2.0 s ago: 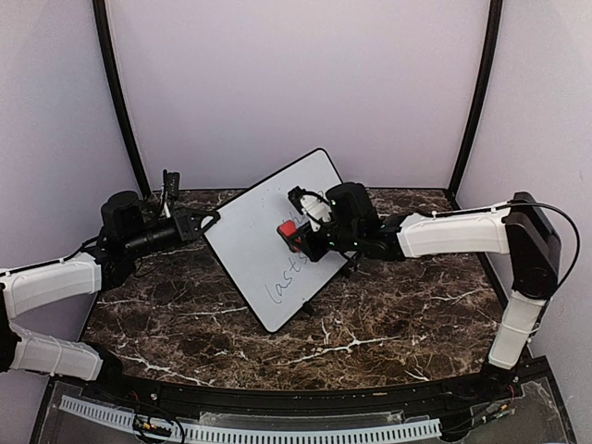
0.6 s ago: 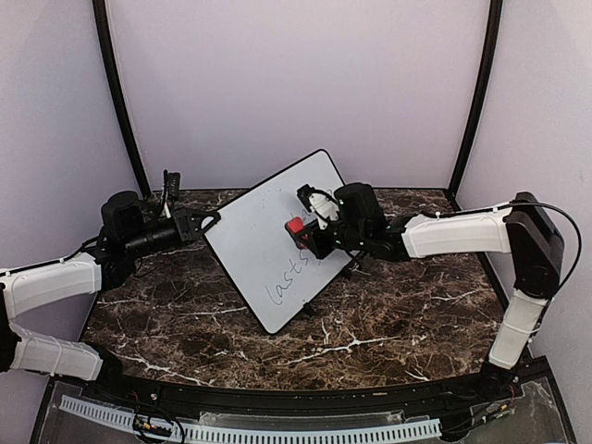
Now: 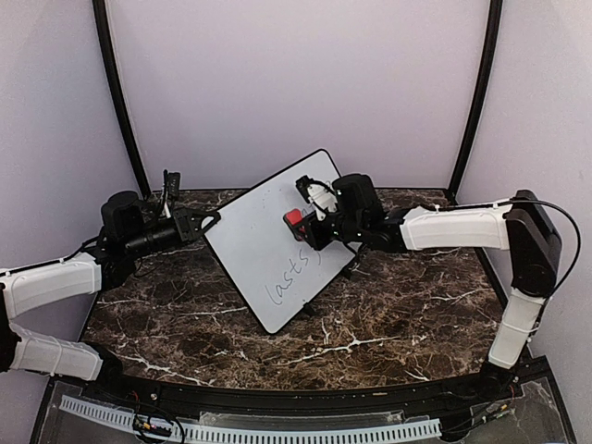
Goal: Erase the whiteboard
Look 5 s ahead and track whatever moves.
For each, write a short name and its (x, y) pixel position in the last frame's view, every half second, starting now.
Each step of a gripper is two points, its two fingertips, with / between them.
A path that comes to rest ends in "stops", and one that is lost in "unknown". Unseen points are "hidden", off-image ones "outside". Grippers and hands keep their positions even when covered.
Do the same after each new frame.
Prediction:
red and black eraser: (297, 225) (308, 236) (305, 227) (304, 224) (303, 221) (307, 217) (306, 207) (307, 202) (309, 201) (310, 194) (316, 203)
robot's right gripper: (294, 227)/(303, 222) (304, 238)/(312, 233) (302, 230)/(310, 225) (302, 225)/(307, 221) (302, 222)/(307, 219) (305, 218)/(311, 215) (308, 218)/(313, 215) (303, 200)/(308, 197) (312, 215)/(317, 212) (307, 190)/(312, 187) (317, 209)/(322, 206)

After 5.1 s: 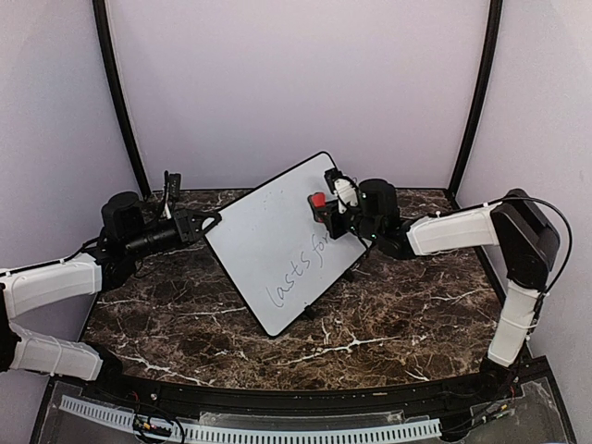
red and black eraser: (319, 208) (310, 204) (307, 199) (314, 203) (321, 206) (316, 195) (320, 198) (325, 205) (324, 194) (329, 199) (338, 202)
robot's right gripper: (317, 209)/(322, 206) (304, 194)/(309, 191) (308, 211)/(313, 208) (306, 193)/(312, 190) (319, 211)/(324, 208) (311, 193)/(316, 190) (320, 205)/(325, 203) (318, 197)/(323, 195) (324, 200)/(329, 198) (324, 198)/(329, 196) (340, 198)/(345, 196)

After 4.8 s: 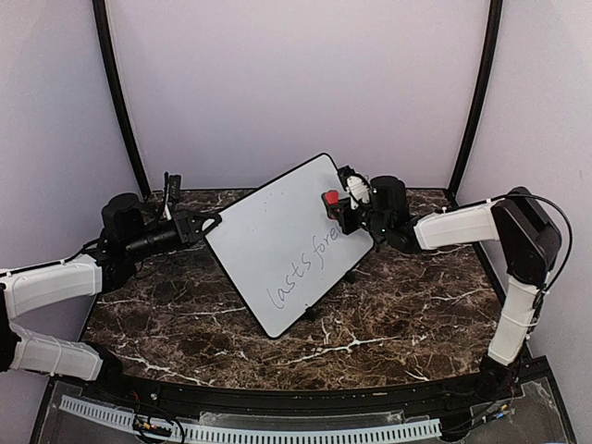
red and black eraser: (333, 205) (345, 198) (340, 200) (321, 215) (304, 231) (292, 247) (272, 266) (254, 283) (251, 293) (265, 311) (276, 323)
robot's right gripper: (331, 206)/(336, 204) (345, 196)/(350, 195) (335, 201)/(340, 199) (318, 214)/(323, 211) (301, 235)/(306, 231) (288, 249)/(294, 244) (270, 267)/(275, 262) (250, 284)/(255, 278) (246, 289)/(251, 283) (272, 320)/(276, 315) (275, 318)/(280, 313)

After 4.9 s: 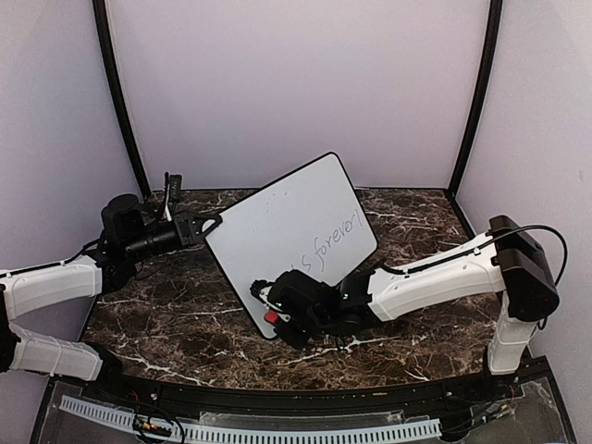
red and black eraser: (277, 323) (271, 323) (274, 328) (279, 316) (269, 296) (274, 308) (280, 321) (291, 317) (285, 300) (296, 307) (299, 299)
robot's right gripper: (279, 322)/(283, 317) (256, 302)/(261, 296) (283, 336)/(286, 330) (282, 315)/(286, 309) (271, 294)/(276, 289) (295, 316)/(299, 311) (277, 318)/(281, 312) (299, 320)/(303, 315) (282, 297)/(286, 291) (296, 308)/(300, 303) (291, 282)/(295, 277)

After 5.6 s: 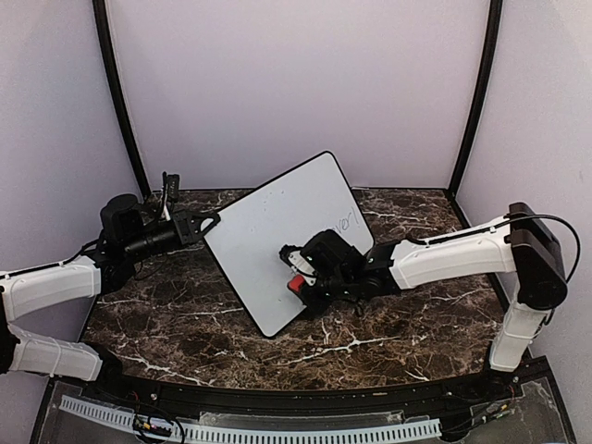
red and black eraser: (302, 290) (298, 287) (302, 293) (291, 276) (302, 281) (303, 272) (300, 260) (316, 285) (289, 276) (306, 295) (312, 299)
robot's right gripper: (301, 292)/(306, 287) (290, 278)/(295, 274) (306, 300)/(310, 295) (294, 282)/(298, 277) (296, 278)/(301, 273) (311, 287)/(315, 283) (299, 262)/(304, 257) (317, 289)/(321, 284) (287, 278)/(291, 273) (306, 295)/(310, 290) (311, 302)/(315, 297)

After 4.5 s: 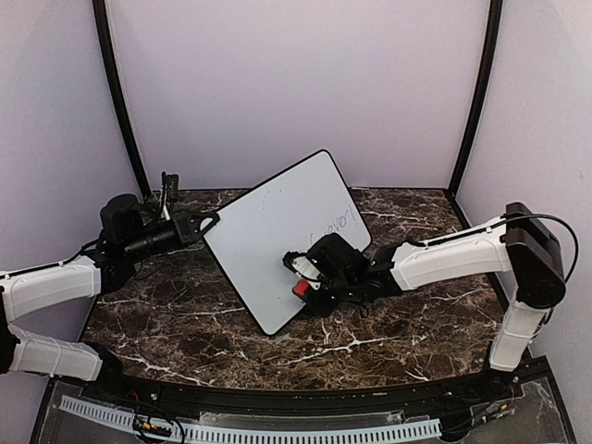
red and black eraser: (306, 295) (312, 299) (299, 283) (304, 271) (309, 259) (306, 252) (307, 250) (311, 252) (315, 253) (318, 254) (321, 256)
robot's right gripper: (306, 295)/(310, 290) (311, 302)/(315, 297) (301, 284)/(305, 280) (311, 283)/(315, 279) (310, 261)/(314, 258) (304, 250)/(309, 247) (308, 265)/(312, 262) (323, 281)/(327, 278) (318, 262)/(322, 259) (319, 261)/(323, 258) (325, 269)/(330, 266)

